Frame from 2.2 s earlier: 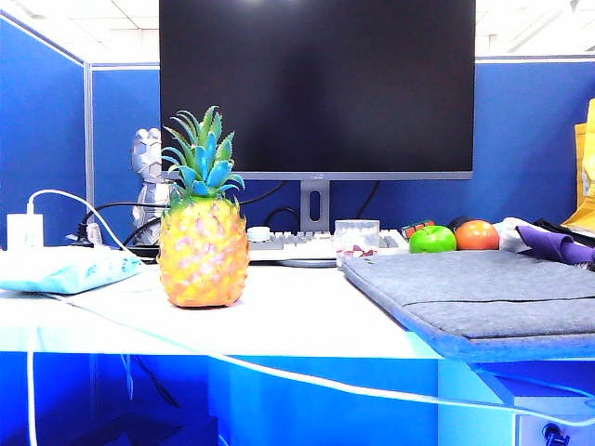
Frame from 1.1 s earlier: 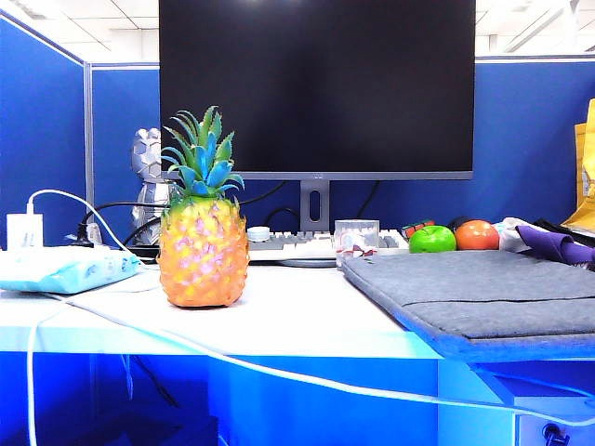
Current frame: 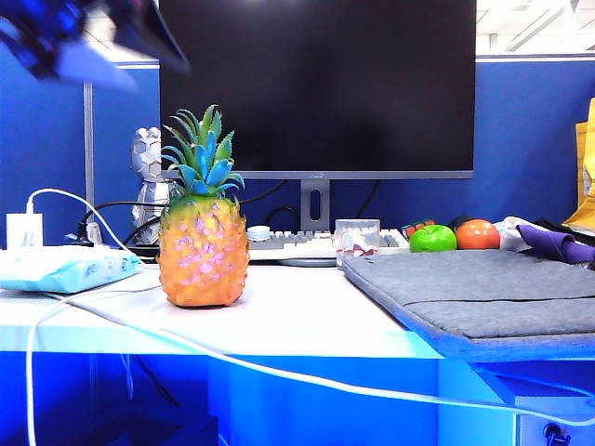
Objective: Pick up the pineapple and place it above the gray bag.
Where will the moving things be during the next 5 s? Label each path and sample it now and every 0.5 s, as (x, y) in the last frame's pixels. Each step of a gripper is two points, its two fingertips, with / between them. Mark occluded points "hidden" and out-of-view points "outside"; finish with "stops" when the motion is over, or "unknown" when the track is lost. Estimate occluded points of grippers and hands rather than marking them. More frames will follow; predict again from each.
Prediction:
yellow pineapple: (203, 225) (205, 224) (209, 224) (214, 223) (260, 186) (343, 135) (418, 154) (477, 206) (480, 206) (483, 206) (486, 206)
robot's left gripper: (131, 82)/(183, 65) (154, 151)/(203, 148) (168, 162)/(218, 158) (204, 165)/(250, 155) (243, 156)/(251, 153) (345, 27)/(351, 23) (463, 97)/(470, 93) (487, 136)/(495, 135) (491, 140)/(499, 139) (469, 158)/(517, 141) (476, 152)/(520, 122)

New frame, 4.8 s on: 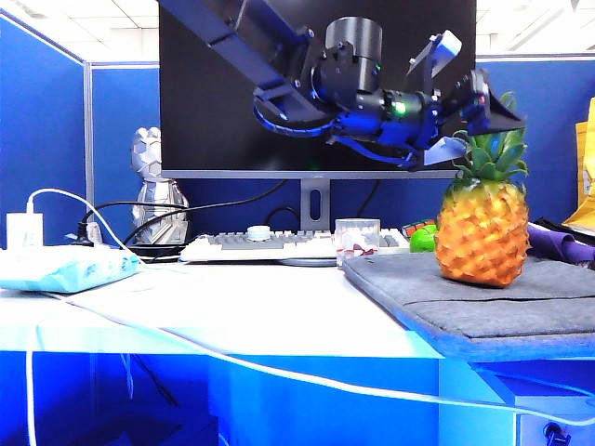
robot's left gripper: (475, 150)/(522, 126) (444, 152)/(485, 127) (360, 166)/(394, 150) outside outside outside outside outside outside outside outside

